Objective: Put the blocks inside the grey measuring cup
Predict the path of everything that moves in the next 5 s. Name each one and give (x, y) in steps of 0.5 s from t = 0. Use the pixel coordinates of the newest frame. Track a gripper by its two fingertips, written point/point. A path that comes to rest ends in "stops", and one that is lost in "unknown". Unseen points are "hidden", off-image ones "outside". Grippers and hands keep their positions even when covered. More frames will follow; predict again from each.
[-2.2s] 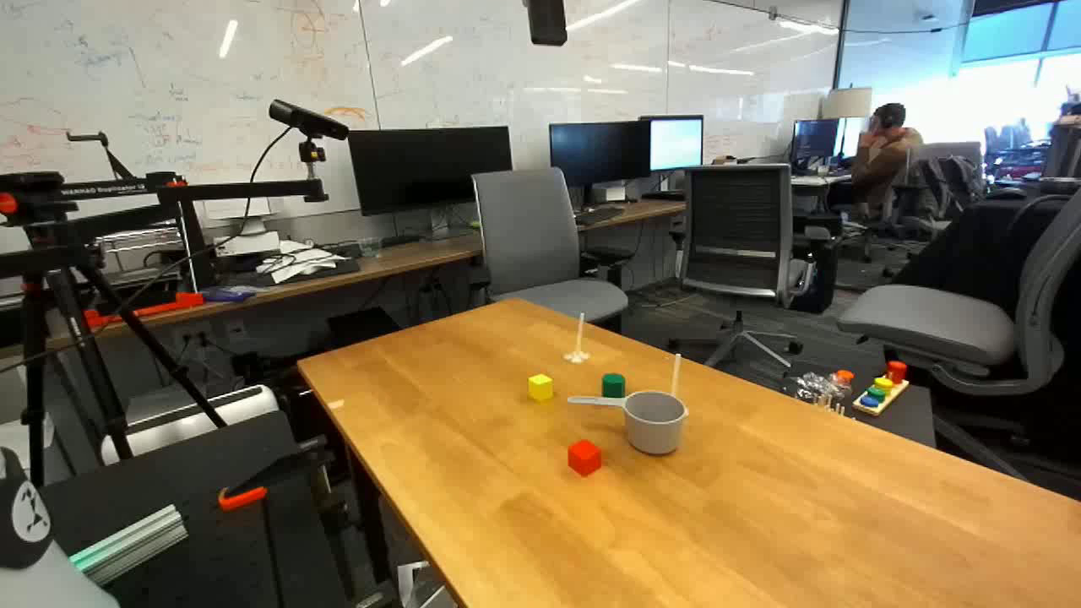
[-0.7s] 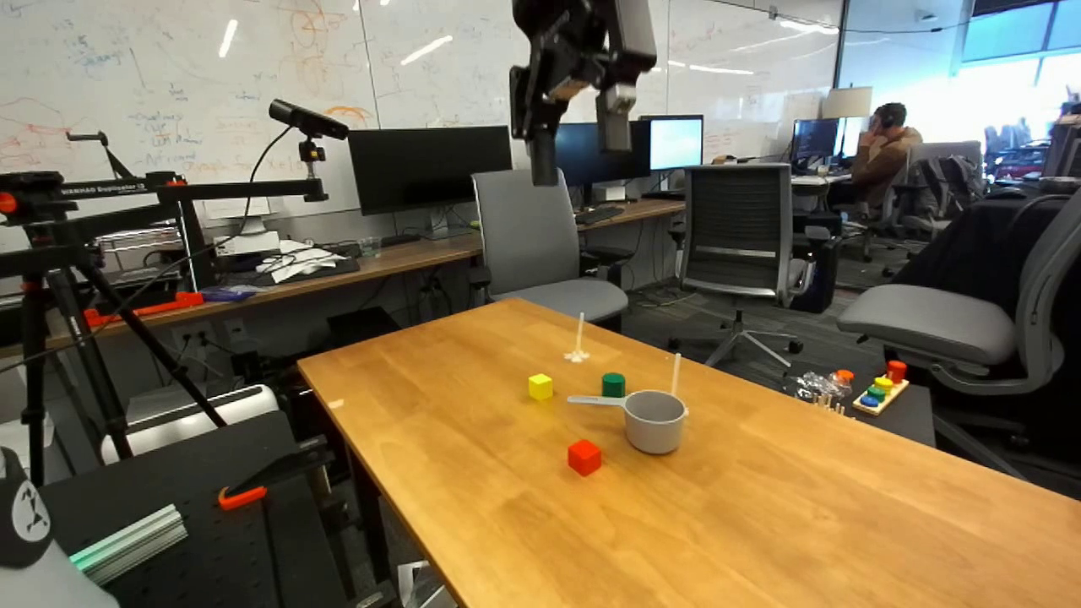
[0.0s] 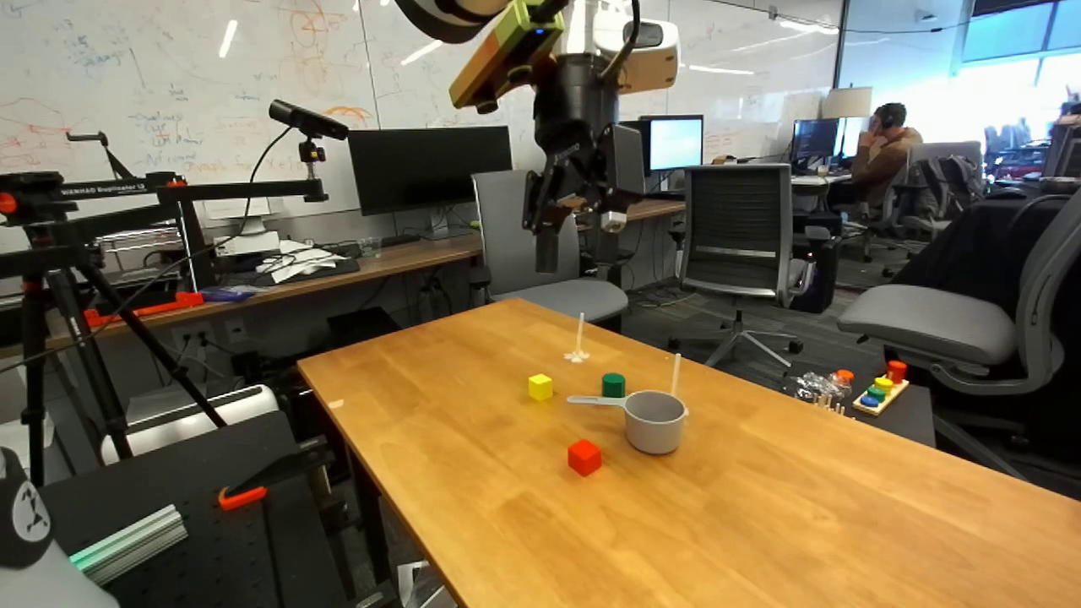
gripper: (606, 265)/(551, 275) (599, 269)/(544, 277) (536, 294)/(490, 288) (567, 298)/(514, 298) (593, 247)/(540, 256) (592, 253)/(539, 261) (571, 269)/(520, 270) (540, 292)/(493, 289) (585, 313)/(535, 315) (572, 328)/(524, 329) (548, 330)/(501, 332)

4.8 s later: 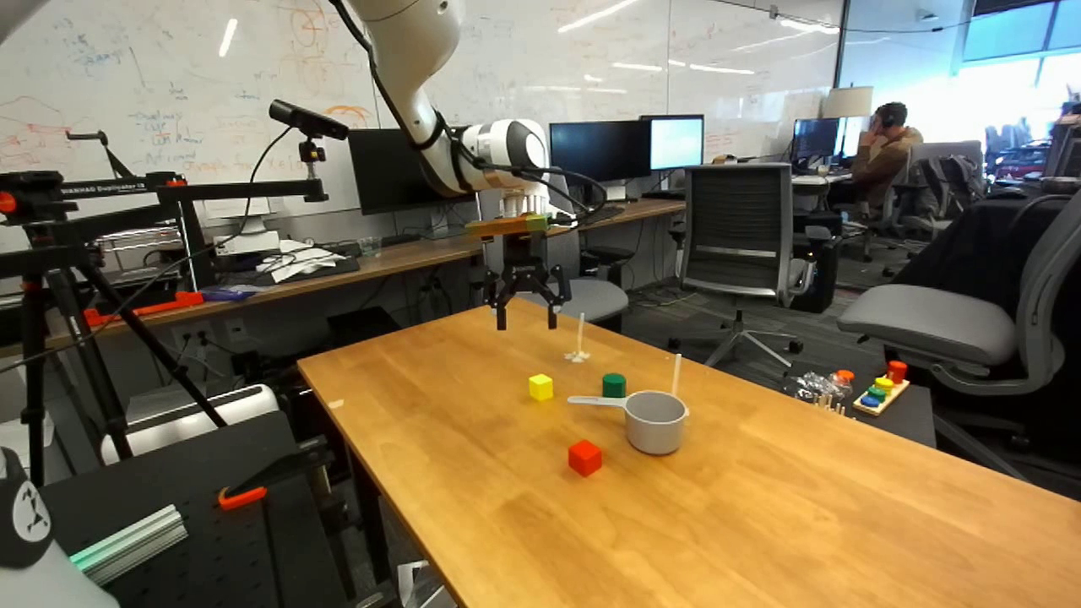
yellow cube block: (540, 387) (540, 387) (540, 387) (540, 387) (540, 387) (540, 387) (540, 387) (540, 387) (540, 387) (547, 380) (569, 348)
gripper: (552, 329)/(505, 330) (552, 332)/(505, 335) (558, 352)/(511, 353) (569, 388)/(522, 387) (570, 384)/(525, 383) (567, 385)/(525, 384) (555, 390)/(518, 378) (553, 393)/(525, 377) (548, 397)/(538, 389) (554, 392)/(544, 385) (576, 354)/(565, 349)

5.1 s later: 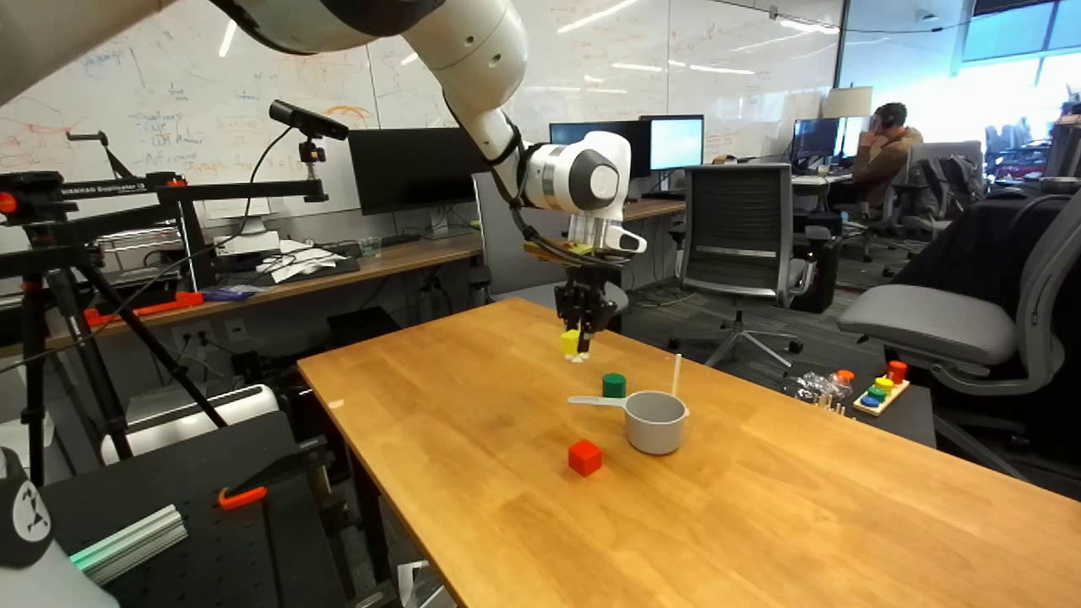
yellow cube block: (573, 343) (607, 356) (633, 375) (646, 403) (655, 422) stops
gripper: (582, 352)/(571, 347) (627, 362)/(614, 357) (645, 386)/(632, 379) (658, 410)/(643, 402) (663, 399)/(626, 385) (618, 366)/(576, 358) (623, 366)/(576, 362) (633, 378)/(586, 375) (634, 383)/(594, 381) (632, 385)/(610, 383) (633, 376)/(611, 374)

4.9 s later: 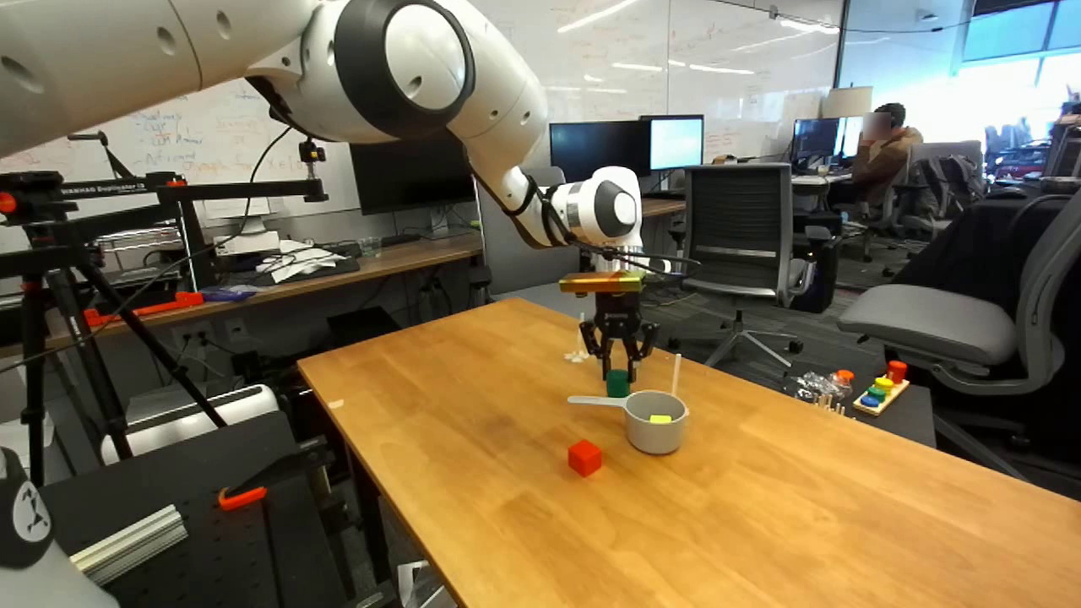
green cylinder block: (618, 383) (630, 359) (652, 370) (661, 388) (649, 393) (648, 408) (645, 417) stops
gripper: (632, 382)/(610, 381) (644, 356)/(621, 355) (668, 369)/(643, 367) (681, 389)/(654, 385) (667, 393)/(640, 389) (663, 393)/(624, 387) (671, 389)/(616, 381) (614, 417)/(561, 407) (589, 436)/(537, 426) (605, 450)/(551, 439) (613, 446)/(560, 435)

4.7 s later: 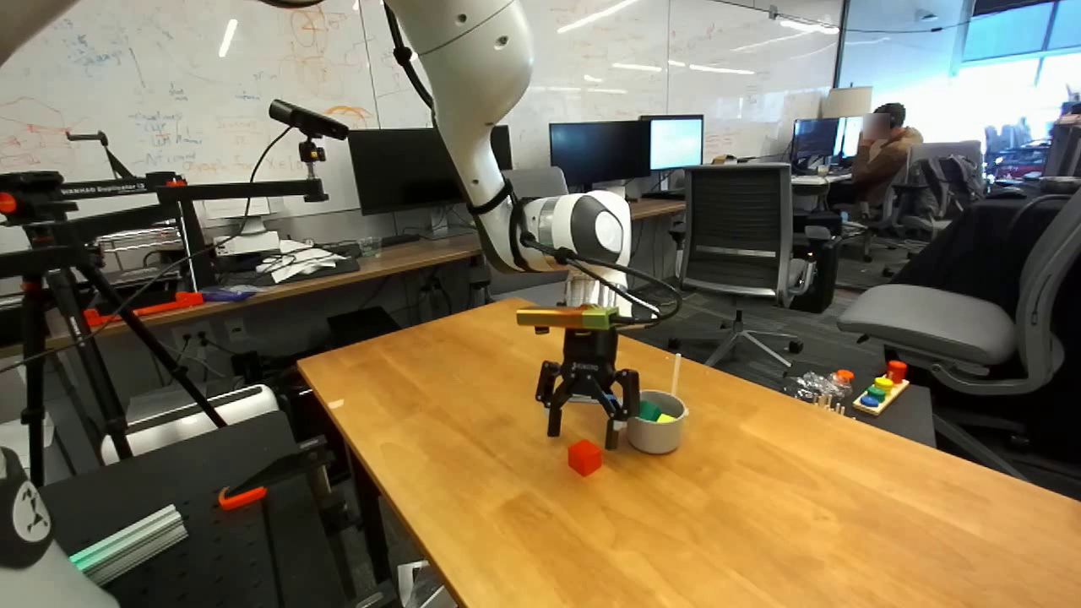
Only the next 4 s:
red cube block: (584, 458) (590, 459) (595, 460) (600, 459) (612, 424) (623, 390) (634, 376) (645, 382) (655, 396)
gripper: (609, 450)/(555, 438) (614, 449)/(560, 438) (613, 471)/(566, 458) (609, 477)/(586, 470) (623, 454)/(601, 447) (636, 400)/(614, 396) (641, 388)/(619, 385) (657, 390)/(635, 387) (675, 389)/(628, 382)

